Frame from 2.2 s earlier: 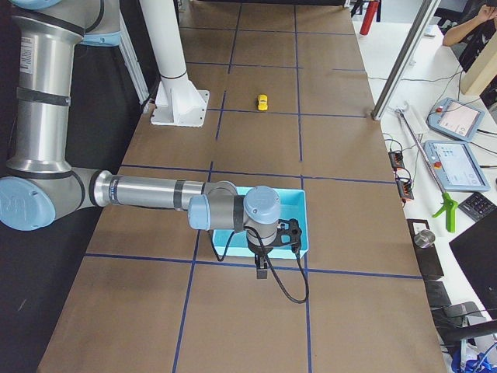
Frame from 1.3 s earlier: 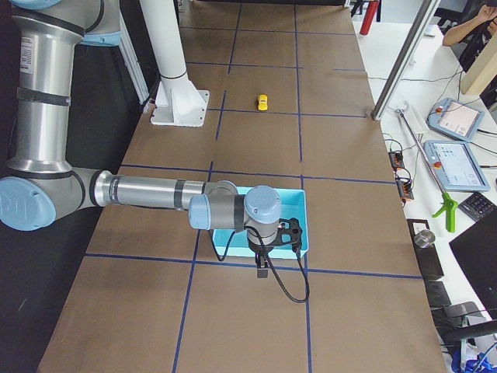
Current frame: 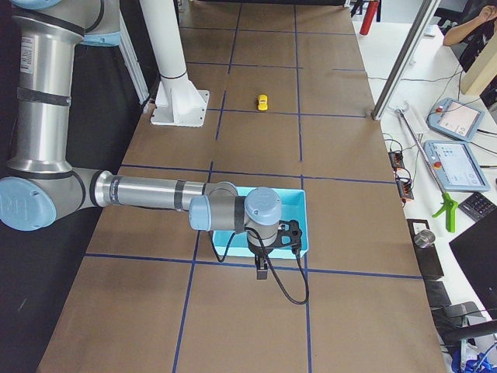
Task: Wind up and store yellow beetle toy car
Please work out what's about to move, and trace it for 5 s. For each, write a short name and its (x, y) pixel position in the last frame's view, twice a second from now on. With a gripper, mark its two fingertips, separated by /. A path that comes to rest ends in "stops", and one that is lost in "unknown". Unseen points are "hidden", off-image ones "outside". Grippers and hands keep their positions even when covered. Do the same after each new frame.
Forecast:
robot's left gripper: outside outside (283, 4)/(272, 11) (282, 24)/(268, 30) (267, 50)/(251, 51) (271, 68)/(254, 68) (274, 79)/(258, 78) (272, 88)/(256, 87) (274, 93)/(258, 93) (275, 98)/(259, 98) (272, 101)/(255, 100)

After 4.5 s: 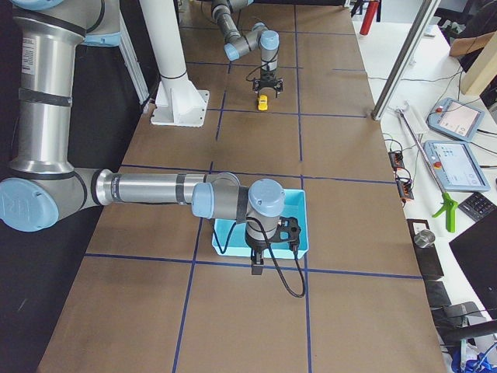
yellow beetle toy car: (262, 102) (262, 102) (262, 102) (262, 102) (263, 102) (263, 102) (263, 102) (264, 104) (265, 103) (266, 100) (266, 92)
robot's left gripper: (275, 99)/(259, 98) (272, 101)/(255, 100) (271, 102)/(255, 101) (272, 105)/(255, 104) (271, 106)/(256, 105) (268, 107)/(259, 106) (268, 107)/(259, 106) (269, 109)/(260, 109) (271, 109)/(262, 109) (270, 104)/(262, 104) (272, 95)/(262, 94)

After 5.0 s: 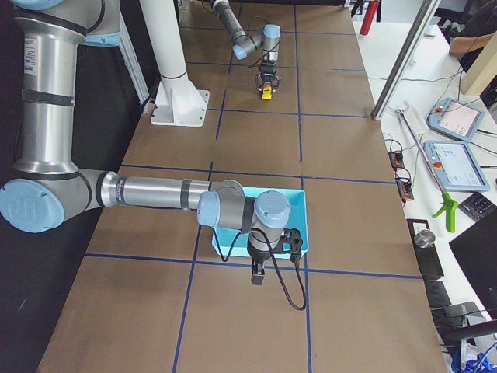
yellow beetle toy car: (266, 92) (267, 116) (267, 140) hidden hidden hidden (269, 186) stops
robot's left gripper: (272, 94)/(262, 93) (275, 88)/(259, 86) (280, 77)/(265, 76) (283, 57)/(269, 56) (285, 37)/(273, 39) (289, 18)/(282, 24) (284, 6)/(281, 13) outside/(274, 3) outside outside outside
robot's right gripper: (256, 251)/(255, 279) (256, 251)/(256, 278) (257, 250)/(256, 278) (258, 248)/(257, 276) (262, 238)/(263, 265) (270, 222)/(279, 246) (277, 194)/(294, 212) (273, 167)/(293, 178) (268, 165)/(290, 168) (266, 173)/(287, 174) (264, 179)/(285, 180)

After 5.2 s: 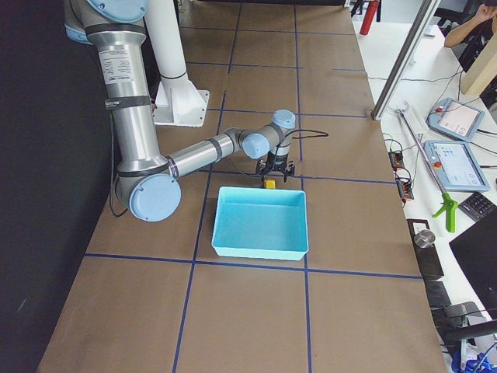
yellow beetle toy car: (269, 186) (271, 186) (273, 186) (269, 188) (263, 191) (259, 198) (259, 212) (259, 227) (260, 233) stops
robot's right gripper: (263, 181)/(284, 182) (263, 185)/(283, 186) (266, 186)/(280, 186) (269, 176)/(279, 176) (265, 166)/(276, 166) (253, 197)/(264, 197) (254, 217)/(266, 218) (254, 226)/(265, 226) (254, 230)/(265, 230) stops

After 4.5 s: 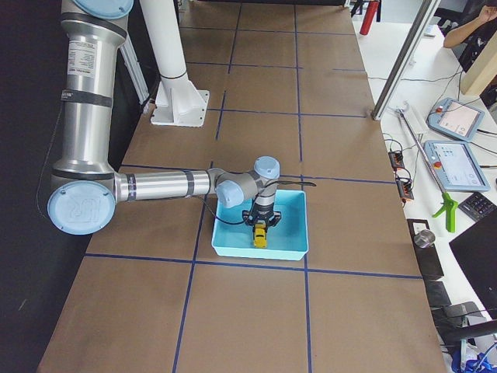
robot's right gripper: (254, 231)/(265, 231) (251, 229)/(269, 229) (248, 219)/(271, 219) (242, 217)/(266, 219) (241, 225)/(263, 240) (238, 235)/(245, 261) (245, 237)/(239, 264) (251, 238)/(244, 265) (251, 234)/(245, 262) stops

